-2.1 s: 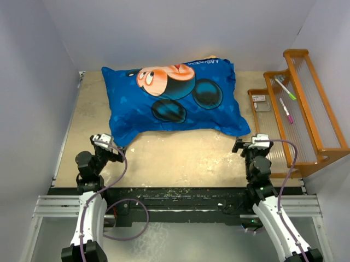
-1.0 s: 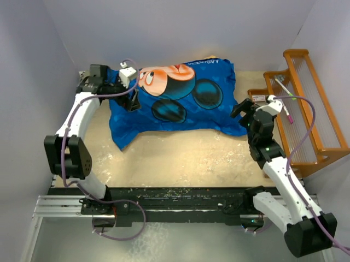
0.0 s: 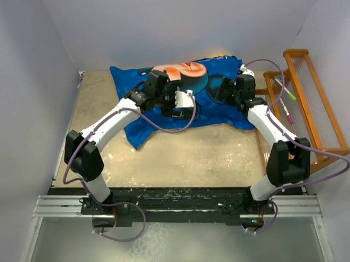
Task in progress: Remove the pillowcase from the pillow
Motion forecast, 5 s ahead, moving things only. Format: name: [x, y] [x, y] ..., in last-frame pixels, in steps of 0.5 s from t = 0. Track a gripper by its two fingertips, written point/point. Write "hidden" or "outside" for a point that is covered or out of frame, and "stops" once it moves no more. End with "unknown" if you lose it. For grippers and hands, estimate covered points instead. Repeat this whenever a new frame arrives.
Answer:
blue and yellow pillowcase: [182, 97] [182, 97] [182, 97] [153, 110] [153, 112] [154, 107] [180, 87] [177, 93] [166, 89] [157, 80] [159, 79]
robot's left gripper: [176, 91]/[176, 111] [181, 93]/[182, 111] [178, 101]/[178, 101] [154, 99]/[154, 99] [153, 104]/[153, 104] [150, 97]/[152, 102] [166, 59]/[175, 85] [164, 72]/[169, 86] [155, 74]/[155, 74] [145, 55]/[145, 55] [144, 60]/[144, 60]
robot's right gripper: [217, 95]/[234, 101] [220, 93]/[237, 98] [222, 97]/[240, 103] [210, 113]/[228, 117] [205, 121]/[220, 127] [201, 92]/[201, 92] [192, 55]/[192, 55] [160, 66]/[160, 66] [160, 64]/[165, 62] [197, 90]/[217, 81] [196, 98]/[216, 86]

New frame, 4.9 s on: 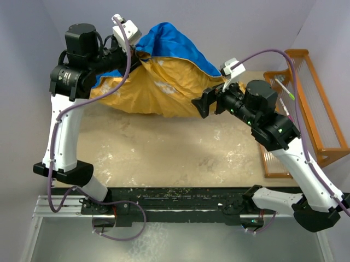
blue and yellow pillowcase: [159, 77] [159, 87] [158, 94] [155, 74] [153, 71] [149, 80] [147, 88] [150, 83] stops
robot's left gripper: [145, 59]/[145, 59] [142, 66]/[142, 66] [141, 65]/[141, 65] [122, 39]/[141, 63] [75, 9]/[113, 45] [146, 41]/[156, 70] [143, 63]/[144, 64] [146, 57]/[146, 57] [145, 53]/[145, 53] [142, 52]/[143, 52] [143, 56]/[143, 56]
robot's right gripper: [193, 99]/[213, 87] [206, 103]/[223, 95] [188, 99]/[188, 98] [188, 42]/[188, 42] [182, 26]/[182, 26] [149, 43]/[149, 43] [143, 56]/[152, 51] [188, 73]/[205, 73] [179, 83]/[192, 84] [192, 96]/[196, 97] [193, 89]/[203, 90]

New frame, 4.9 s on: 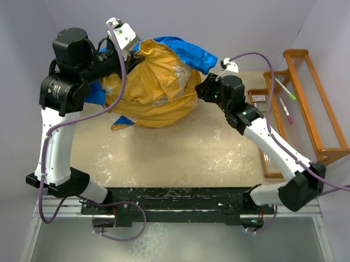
blue and yellow pillowcase: [149, 82] [150, 80] [150, 78] [150, 77] [151, 76] [158, 78] [158, 82] [157, 85] [153, 79] [149, 71] [143, 72]
white pillow: hidden [151, 83] [151, 83] [150, 82] [151, 82] [158, 83] [158, 86] [158, 88] [154, 82] [150, 75] [140, 73]
robot's left gripper: [143, 56]/[144, 56] [146, 49]/[146, 49] [146, 49]/[146, 49] [145, 50]/[145, 50] [147, 40]/[147, 41] [156, 41]/[157, 41] [151, 43]/[152, 43] [155, 46]/[155, 46] [157, 48]/[157, 49] [121, 12]/[147, 36] [129, 52]/[146, 85]
robot's right gripper: [195, 87]/[201, 88] [185, 98]/[197, 95] [163, 104]/[182, 98] [169, 86]/[189, 79] [170, 95]/[187, 85] [175, 97]/[188, 81] [171, 98]/[187, 87] [175, 93]/[194, 83] [169, 83]/[177, 78] [170, 68]/[170, 68] [154, 65]/[154, 65]

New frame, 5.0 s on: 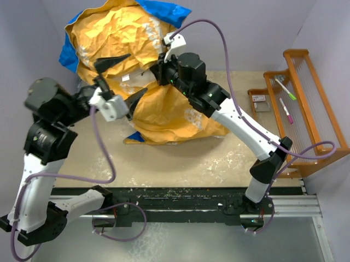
blue and yellow pillowcase: [142, 73] [138, 75] [134, 77] [135, 79] [128, 93] [120, 110] [134, 102] [142, 96] [141, 97] [146, 98] [145, 98]
white pillow: [139, 73] [137, 76] [134, 78] [135, 79] [127, 85] [117, 93] [129, 84] [136, 78] [136, 81] [139, 83] [138, 85]
robot's left gripper: [132, 55]/[148, 86] [141, 66]/[146, 78] [138, 56]/[144, 69] [146, 52]/[146, 53] [137, 27]/[137, 27] [137, 32]/[137, 32] [131, 15]/[131, 15] outside [133, 6]/[133, 6] [139, 9]/[139, 9] [144, 14]/[144, 14]
robot's right gripper: [152, 66]/[152, 66] [148, 71]/[148, 71] [146, 74]/[146, 74] [149, 75]/[149, 75] [133, 92]/[133, 92] [122, 117]/[123, 117] [148, 101]/[149, 101] [151, 83]/[152, 82] [140, 92]/[156, 78] [130, 70]/[149, 55] [140, 61]/[165, 50]

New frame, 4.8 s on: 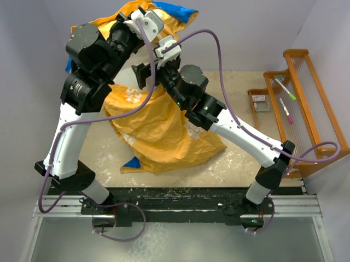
blue and yellow pillowcase: [146, 98] [143, 99] [140, 99] [132, 103] [128, 115] [144, 108] [162, 100] [166, 92] [178, 92] [196, 104] [194, 117]
white pillow: [139, 84] [137, 85] [135, 87] [130, 91] [129, 99] [146, 87] [164, 74] [171, 64] [177, 62] [185, 67] [182, 75]
robot's left gripper: [142, 12]/[142, 12] [146, 18]/[146, 18] [147, 19]/[147, 19] [141, 12]/[141, 12] [142, 14]/[142, 14] [136, 18]/[136, 18] [133, 14]/[133, 14] outside/[123, 8] [117, 27]/[138, 52] [125, 39]/[143, 60] [150, 56]/[163, 71]
robot's right gripper: [134, 65]/[157, 51] [137, 60]/[160, 50] [137, 59]/[138, 59] [129, 71]/[129, 71] [124, 87]/[124, 87] [148, 94]/[149, 94] [184, 73]/[184, 72] [188, 41]/[188, 41] [186, 47]/[187, 47] [194, 53]/[195, 53] [188, 60]/[188, 60]

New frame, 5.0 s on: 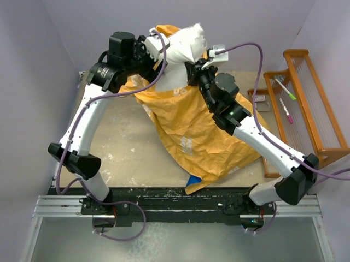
blue and yellow pillowcase: [195, 118] [195, 121] [189, 122] [190, 128] [198, 129] [197, 126] [187, 127] [171, 121] [154, 115] [151, 117] [151, 119]
white pillow: [182, 75] [178, 77] [171, 74] [173, 72] [187, 64] [183, 59] [169, 59] [172, 59] [175, 59] [190, 79] [190, 84]
robot's left gripper: [151, 57]/[164, 72] [144, 64]/[146, 66] [114, 60]/[114, 60] [114, 72]/[114, 72] [110, 65]/[127, 78] [120, 57]/[132, 69] [127, 55]/[132, 59] [120, 29]/[120, 29] [135, 31]/[135, 31] [176, 64]/[176, 64] [177, 72]/[177, 72]
robot's right gripper: [187, 61]/[188, 61] [185, 64]/[186, 64] [193, 61]/[193, 61] [201, 58]/[202, 58] [209, 52]/[209, 52] [200, 48]/[201, 48] [188, 50]/[188, 50] [180, 42]/[180, 42] [179, 78]/[196, 68] [193, 59]/[214, 36] [185, 80]/[202, 58]

